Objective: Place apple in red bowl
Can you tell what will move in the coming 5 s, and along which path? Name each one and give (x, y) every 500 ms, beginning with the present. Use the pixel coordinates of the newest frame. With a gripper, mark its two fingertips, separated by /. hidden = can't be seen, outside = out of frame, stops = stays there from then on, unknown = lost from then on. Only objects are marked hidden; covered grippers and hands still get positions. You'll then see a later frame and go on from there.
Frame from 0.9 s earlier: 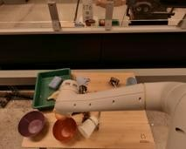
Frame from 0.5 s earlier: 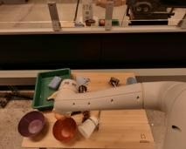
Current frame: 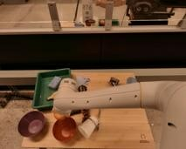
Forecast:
apple: (60, 115) (61, 115) (61, 117) (61, 118) (60, 118) (58, 119) (58, 119) (61, 122) (67, 127) (64, 128) (65, 126)
robot's right gripper: (62, 112)/(59, 111) (63, 112)/(61, 112) (63, 114)/(62, 114) (62, 115)/(61, 115) (62, 115)/(61, 116) (61, 116)/(57, 117) (67, 116)/(49, 120) (70, 115)/(46, 120) (71, 115)/(47, 119) (70, 113)/(46, 116) (70, 113)/(46, 116)

